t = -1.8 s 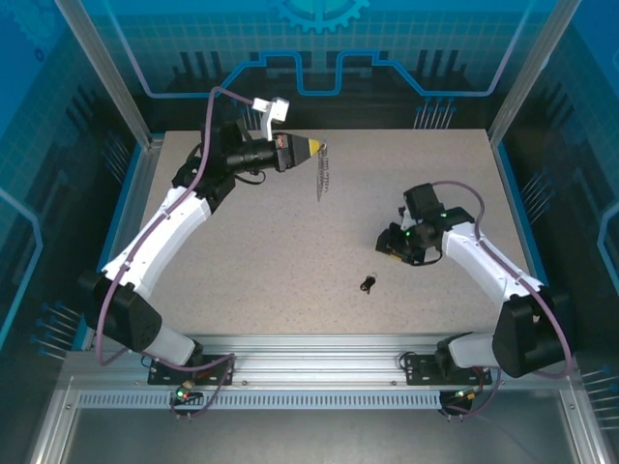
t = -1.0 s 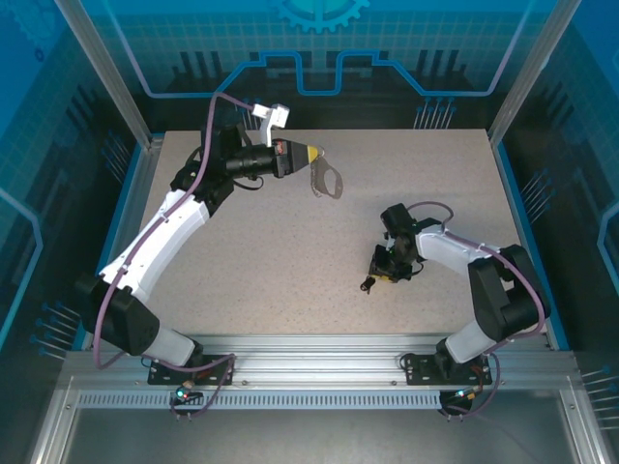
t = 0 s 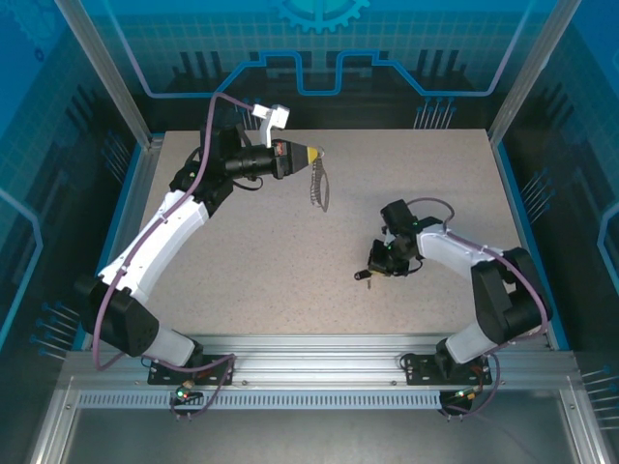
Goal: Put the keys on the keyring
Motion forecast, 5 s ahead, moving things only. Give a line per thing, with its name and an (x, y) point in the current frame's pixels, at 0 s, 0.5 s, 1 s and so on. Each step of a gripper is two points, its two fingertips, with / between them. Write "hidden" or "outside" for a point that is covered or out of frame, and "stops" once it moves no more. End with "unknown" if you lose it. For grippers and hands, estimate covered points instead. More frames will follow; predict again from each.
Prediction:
metal key organizer with rings: (319, 180) (322, 181) (325, 178) (328, 174) (330, 172) (330, 172) (330, 172) (330, 172) (334, 165) (335, 161) (339, 156)
key with black tag: (365, 276) (368, 199) (359, 173) (348, 159) (341, 154) (338, 154) (335, 154) (339, 151) (338, 148) (339, 144) (345, 136)
robot's left gripper: (316, 153)/(316, 153) (316, 154)/(316, 154) (322, 147)/(322, 148) (331, 152)/(331, 152) (324, 140)/(324, 141) (329, 144)/(329, 145) (329, 146)/(330, 146) (330, 144)/(330, 145) (330, 135)/(330, 135) (333, 128)/(333, 128) (336, 121)/(336, 121)
robot's right gripper: (373, 270)/(373, 270) (373, 196)/(373, 196) (372, 146)/(372, 146) (349, 146)/(349, 146) (348, 150)/(348, 150) (337, 144)/(337, 144) (337, 143)/(337, 143) (343, 141)/(343, 141) (342, 141)/(342, 141) (341, 144)/(342, 143) (372, 122)/(374, 122)

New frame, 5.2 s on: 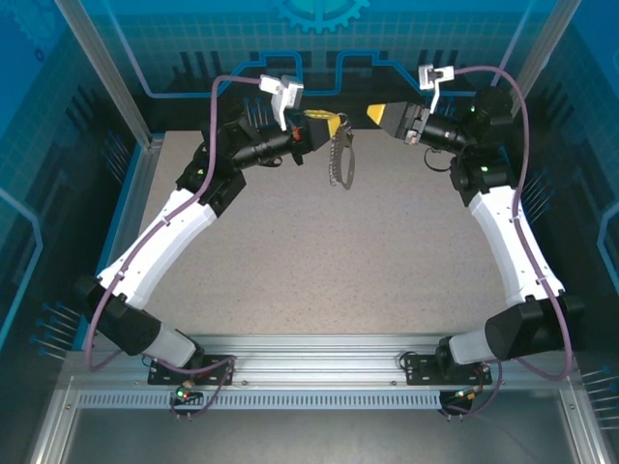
metal key organizer with rings: (341, 154) (340, 147) (337, 144) (333, 143) (339, 140) (341, 150) (337, 163) (334, 165) (333, 164) (330, 162) (330, 150)
robot's left gripper: (338, 120)/(338, 120) (340, 113)/(340, 113) (338, 105)/(338, 105) (336, 107)/(336, 107) (314, 100)/(321, 104) (318, 110)/(325, 118) (322, 122)/(327, 129) (325, 126)/(329, 133) (328, 128)/(330, 133) (331, 128)/(331, 128) (337, 117)/(337, 117)
robot's right gripper: (370, 111)/(371, 111) (353, 108)/(354, 107) (343, 112)/(343, 111) (342, 110)/(342, 110) (351, 106)/(351, 106) (345, 123)/(345, 123) (333, 138)/(333, 138) (333, 137)/(333, 137) (333, 136)/(333, 136) (332, 134)/(332, 134) (359, 115)/(362, 113)

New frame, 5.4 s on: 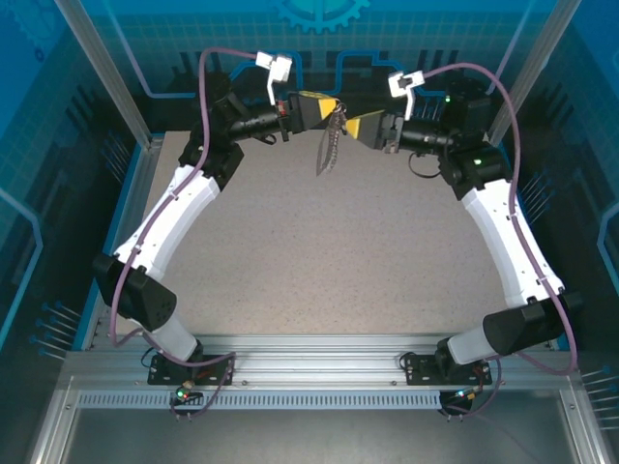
metal key organizer with rings: (331, 141) (328, 133) (330, 132) (333, 131) (324, 132) (313, 123) (328, 130) (326, 126) (324, 123) (334, 116) (335, 126)
key with black tag: (342, 124) (341, 110) (341, 109) (341, 108) (340, 105) (331, 103) (337, 110) (335, 112) (335, 109) (344, 101) (345, 112)
robot's left gripper: (334, 102)/(334, 103) (332, 94)/(332, 94) (331, 90)/(331, 90) (331, 92)/(331, 92) (330, 90)/(330, 90) (327, 88)/(327, 88) (327, 87)/(327, 87) (326, 85)/(326, 86) (326, 86)/(326, 86) (322, 83)/(321, 85) (310, 86)/(309, 89)
robot's right gripper: (348, 125)/(353, 123) (344, 134)/(350, 132) (348, 124)/(356, 118) (331, 118)/(340, 112) (333, 117)/(334, 117) (317, 125)/(317, 125) (360, 109)/(364, 107) (341, 91)/(345, 88) (332, 90)/(333, 89) (340, 85)/(340, 85) (354, 90)/(354, 90)

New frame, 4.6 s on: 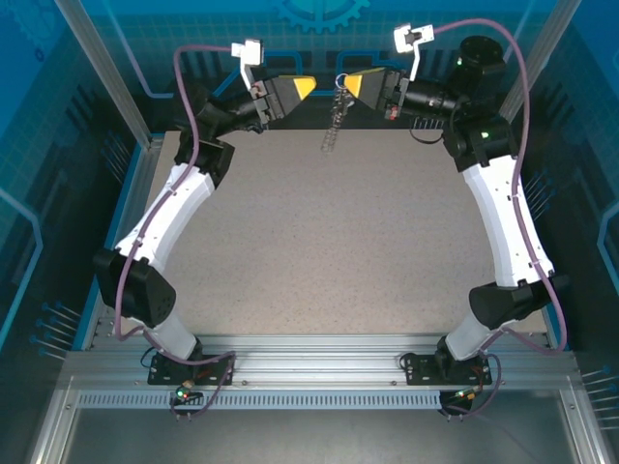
metal key organizer with rings: (336, 114) (335, 129) (334, 144) (331, 157) (323, 159) (327, 155) (335, 149) (334, 143) (332, 136) (333, 132) (325, 132)
key with black tag: (346, 100) (344, 115) (342, 131) (340, 144) (337, 143) (339, 141) (342, 136) (342, 128) (342, 121) (341, 119) (334, 122)
robot's left gripper: (313, 81)/(313, 83) (310, 89)/(310, 92) (320, 107)/(319, 110) (331, 116)/(330, 119) (331, 118)/(330, 121) (333, 120)/(333, 121) (336, 111)/(336, 111) (336, 93)/(336, 93) stops
robot's right gripper: (347, 82)/(347, 82) (353, 96)/(353, 96) (342, 119)/(342, 119) (334, 125)/(334, 125) (335, 124)/(335, 124) (335, 124)/(335, 124) (343, 114)/(344, 111) (362, 120)/(365, 115) (340, 127)/(343, 119) (339, 119)/(339, 119) (330, 124)/(330, 124)

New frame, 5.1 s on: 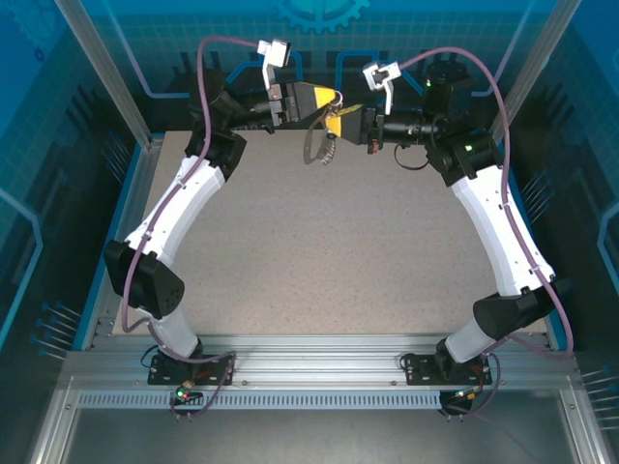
metal key organizer with rings: (322, 132) (329, 136) (328, 141) (327, 145) (322, 145) (314, 138) (306, 132) (313, 133) (326, 137) stops
key with black tag: (333, 123) (339, 124) (341, 119) (340, 116) (335, 115) (327, 122) (319, 128) (322, 127) (331, 121) (331, 118) (333, 117)
robot's left gripper: (333, 93)/(333, 93) (331, 96)/(331, 96) (329, 103)/(329, 104) (329, 108)/(329, 108) (326, 110)/(326, 110) (326, 110)/(326, 110) (322, 104)/(322, 104) (320, 99)/(320, 99) (321, 97)/(321, 97) stops
robot's right gripper: (329, 123)/(329, 123) (338, 121)/(338, 121) (346, 117)/(346, 117) (341, 112)/(341, 112) (339, 114)/(339, 114) (336, 136)/(336, 136) (312, 131)/(312, 131) (332, 134)/(334, 133) (353, 121)/(358, 118) (337, 108)/(342, 105) (328, 98)/(332, 96)

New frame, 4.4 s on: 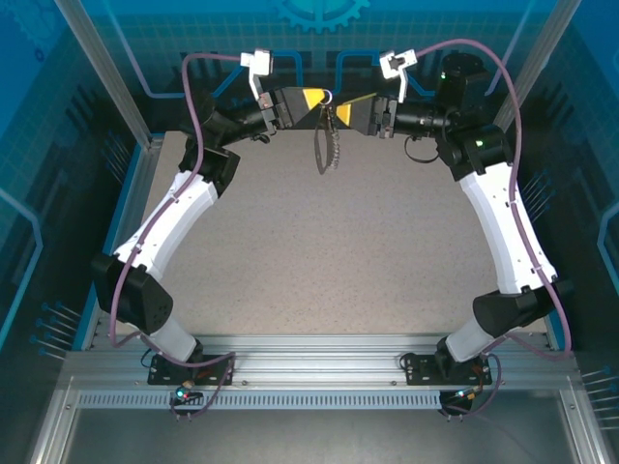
metal key organizer with rings: (326, 135) (328, 135) (330, 134) (331, 136) (327, 150) (323, 164) (321, 167) (323, 162) (322, 151) (318, 136) (316, 138)
key with black tag: (331, 118) (333, 117) (335, 116) (336, 118) (332, 134) (328, 149) (327, 155) (330, 148) (331, 135) (330, 120) (329, 120)
robot's left gripper: (321, 93)/(321, 93) (322, 93)/(322, 93) (322, 93)/(322, 93) (312, 98)/(311, 101) (313, 123)/(313, 126) (318, 134)/(319, 136) (322, 136)/(323, 138) (324, 133)/(324, 134) (323, 114)/(323, 114) (321, 103)/(321, 103) (321, 101)/(321, 101)
robot's right gripper: (339, 112)/(344, 109) (329, 100)/(333, 97) (328, 96)/(328, 96) (341, 100)/(341, 100) (339, 123)/(339, 123) (325, 137)/(325, 137) (325, 137)/(325, 137) (325, 133)/(325, 132) (349, 134)/(357, 130) (335, 160)/(348, 153) (322, 141)/(337, 132)

